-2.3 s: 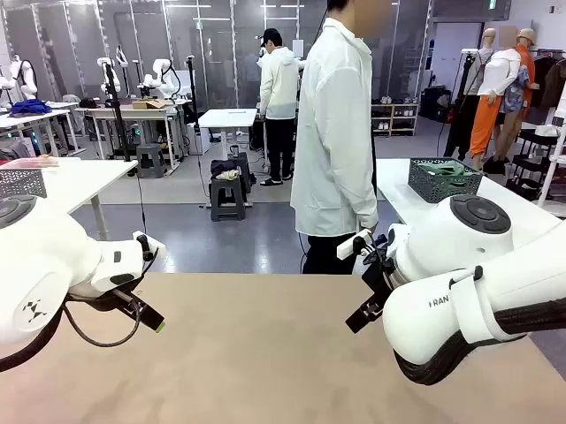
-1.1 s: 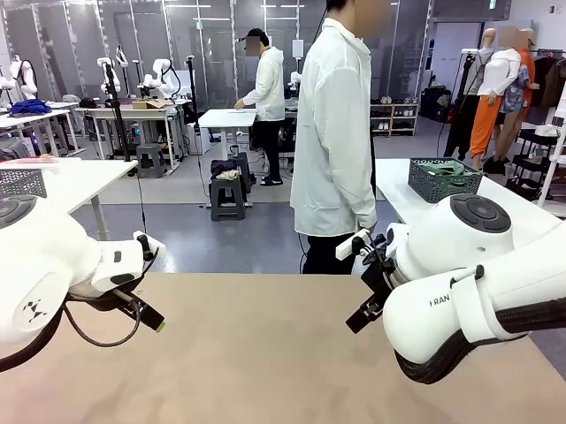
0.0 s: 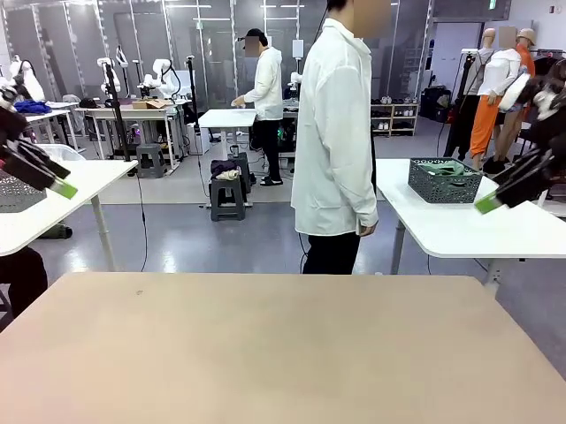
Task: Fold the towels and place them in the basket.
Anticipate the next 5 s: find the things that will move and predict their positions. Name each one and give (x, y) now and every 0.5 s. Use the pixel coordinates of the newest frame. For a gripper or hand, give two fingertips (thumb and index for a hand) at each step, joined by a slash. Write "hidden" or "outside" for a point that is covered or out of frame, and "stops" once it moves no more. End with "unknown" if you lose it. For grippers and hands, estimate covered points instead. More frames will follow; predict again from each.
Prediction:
dark gray perforated basket: (445, 180) (445, 180) (445, 180) (445, 180) (445, 180) (445, 180) (445, 180) (445, 180) (443, 173) (444, 152) (448, 125)
green towel: (445, 171) (445, 171) (445, 171) (445, 171) (445, 171) (445, 171) (445, 171) (445, 171) (445, 164) (439, 147) (430, 126)
hand on the left: (373, 231)/(365, 236) (371, 227)/(363, 232) (364, 219)/(356, 225) (371, 215)/(362, 222) (404, 200)/(397, 208) (449, 186)/(445, 195) (459, 180)/(456, 191) (460, 176)/(457, 186) (458, 161)/(457, 172) (456, 142)/(456, 152) (455, 123)/(456, 132)
robot's left gripper: (79, 199)/(73, 182) (20, 165)/(22, 147) outside outside outside outside outside outside stops
robot's right gripper: (492, 188)/(475, 210) (544, 156)/(538, 181) outside outside outside outside outside outside stops

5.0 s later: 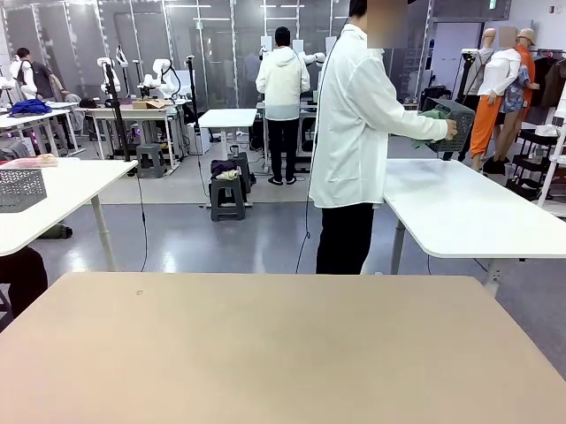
dark gray perforated basket: (448, 125) (449, 117) (449, 107) (456, 119) (456, 183) (504, 202) (515, 206) stops
cream towel: hidden hidden (420, 148) (414, 161) hidden (414, 161) (414, 161) (414, 161) (413, 161) (414, 160) (427, 142)
blue-gray towel: hidden hidden (409, 145) (394, 163) stops
green towel: (430, 126) (410, 164) (412, 164) (419, 162) stops
hand on the left: (455, 123)/(456, 132) (456, 114)/(460, 122) (458, 103)/(463, 111) (464, 111)/(467, 120) (470, 167)/(473, 178) (393, 221)/(388, 230) (378, 232)/(371, 241) (379, 231)/(371, 240) (393, 208)/(386, 219) (387, 212)/(379, 222) (400, 197)/(394, 211)
hand on the right: outside outside (425, 99)/(431, 102) (428, 98)/(433, 101) outside (486, 179)/(492, 181) (445, 170)/(451, 171) (400, 160)/(405, 160) (411, 147)/(417, 148) (423, 147)/(427, 146) (430, 115)/(434, 112)

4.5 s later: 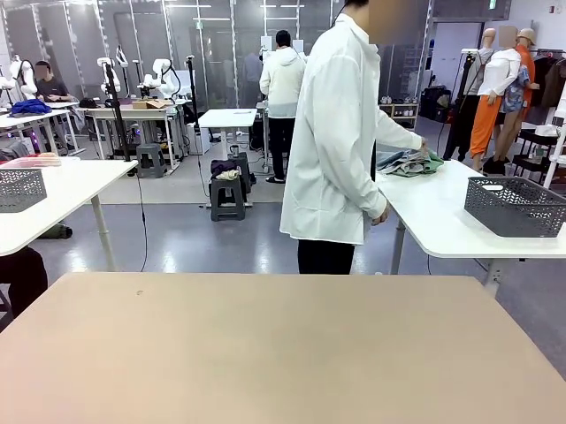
cream towel: (414, 160) (427, 142) (414, 170) (354, 198) (293, 227) (275, 302) (268, 361) (266, 365) (264, 355) stops
hand on the left: (387, 212)/(379, 222) (400, 197)/(394, 211) (427, 137)/(429, 147) (335, 163)/(338, 171) (244, 188)/(246, 196) (204, 232)/(204, 242) (196, 275)/(196, 289) (207, 287)/(208, 302) (206, 262)/(205, 277) (217, 258)/(215, 268) (258, 265)/(255, 274)
hand on the right: (423, 147)/(427, 146) (430, 115)/(434, 112) (412, 129)/(418, 132) (380, 161)/(382, 167) (349, 193)/(346, 202) (352, 234)/(352, 246) (350, 279)/(354, 290) (336, 296)/(342, 306) (332, 268)/(343, 280) (346, 235)/(357, 243) (357, 210)/(366, 215)

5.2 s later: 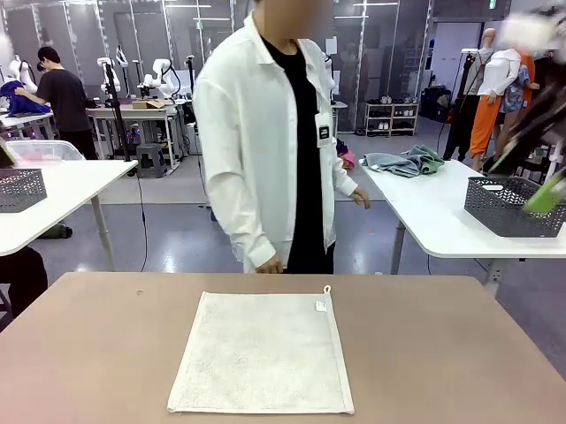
blue-gray towel: (394, 164) (394, 164) (393, 163) (391, 157) (389, 160) (389, 156) (418, 148) (449, 141) (423, 192) (413, 192) (418, 190)
hand on the left: (280, 267)/(277, 276) (330, 244)/(323, 251) (383, 210)/(377, 217) (393, 191)/(391, 200) outside (415, 170)/(417, 176) (440, 146)/(443, 153) (468, 117)/(469, 126) (411, 190)/(407, 200) (409, 184)/(406, 193) (439, 181)/(436, 192)
hand on the right: (357, 202)/(367, 208) (379, 174)/(386, 176) outside (385, 131)/(390, 129) (398, 134)/(403, 131) (400, 125)/(407, 122) (414, 119)/(421, 115) (429, 113)/(435, 107) outside (388, 160)/(393, 162) (411, 158)/(417, 160)
robot's left gripper: outside/(10, 164) (34, 305)/(66, 268) (40, 313)/(70, 275) (56, 322)/(83, 283) (102, 374)/(123, 329) (148, 396)/(160, 353) (163, 422)/(175, 377) (163, 422)/(175, 377) outside/(177, 388) outside/(183, 391) outside/(182, 394)
robot's right gripper: (502, 173)/(535, 205) (422, 277)/(437, 322) (415, 285)/(428, 330) (404, 287)/(419, 334) (363, 301)/(371, 350) (347, 346)/(349, 391) (336, 359)/(338, 407) (337, 359)/(338, 407) (347, 369)/(349, 416) (348, 376)/(352, 422) (347, 383)/outside

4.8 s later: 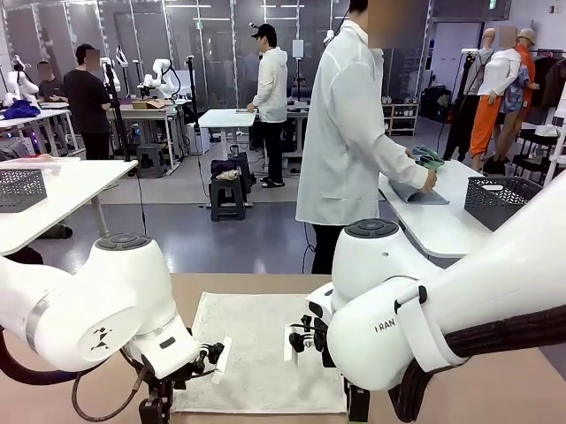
blue-gray towel: (417, 190) (419, 189) (420, 191) (420, 184) (420, 177) (420, 178) (419, 187) (419, 187) (419, 187) hidden hidden
hand on the left: (435, 178)/(432, 189) (446, 185)/(443, 196) (444, 189)/(446, 198) (426, 184)/(426, 193) (408, 180)/(407, 189) (395, 178)/(394, 187) (392, 180)/(392, 188) (406, 180)/(405, 190) (429, 184)/(427, 195) (437, 193)/(437, 203) (446, 201)/(447, 210)
hand on the right: (411, 158)/(417, 160) outside outside outside outside (421, 163)/(433, 162) (421, 183)/(436, 185) (423, 187)/(437, 191) outside outside outside
robot's left gripper: outside/(182, 394) outside/(182, 394) outside/(182, 395) (172, 422)/(182, 391) (175, 417)/(181, 396) (177, 410)/(180, 403) (180, 407)/(181, 404) (181, 408)/(182, 405) (183, 403)/(184, 400) (183, 404)/(184, 401) (196, 353)/(197, 351)
robot's right gripper: (347, 380)/outside (346, 386)/outside (345, 390)/outside (344, 394)/outside (343, 397)/(344, 420) (342, 403)/(343, 413) (343, 409)/(343, 412) (345, 413)/(345, 415) (343, 403)/(343, 405) (343, 402)/(343, 404) (330, 355)/(330, 357)

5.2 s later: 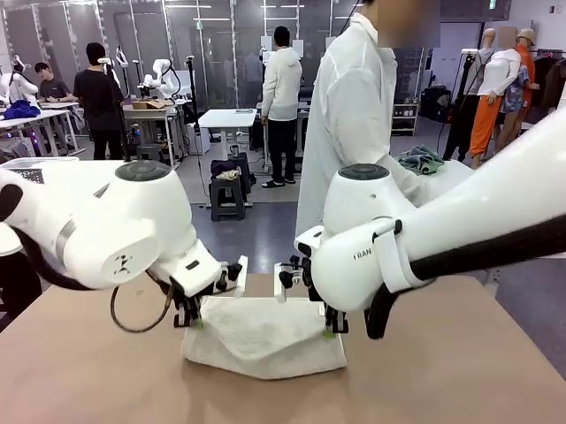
cream towel: (264, 337) (266, 327) (266, 313) (266, 311) (266, 316) stops
green towel: (419, 162) (419, 162) (419, 162) (419, 162) (419, 162) (419, 162) hidden hidden hidden (417, 131) (397, 152)
hand on the left: outside (473, 231)/(471, 240) (460, 229)/(463, 240) outside outside outside (381, 252)/(376, 261) outside outside outside (402, 132)/(403, 138)
hand on the right: outside outside outside outside outside outside outside outside outside (405, 101)/(411, 96) (401, 119)/(408, 116)
robot's left gripper: (197, 327)/(198, 324) (209, 297)/(209, 295) (210, 278)/(210, 276) (207, 283)/(206, 279) (204, 287)/(203, 271) (205, 284)/(203, 265) (176, 271)/(177, 252) (139, 267)/(147, 244) (113, 272)/(127, 247) stops
robot's right gripper: (329, 334)/(329, 336) (327, 308)/(327, 310) (328, 291)/(328, 293) (332, 289)/(332, 292) (330, 282)/(331, 296) (327, 267)/(328, 287) (346, 257)/(334, 283) (336, 269)/(318, 294) (349, 272)/(323, 295) (366, 289)/(327, 302) (378, 300)/(336, 302)

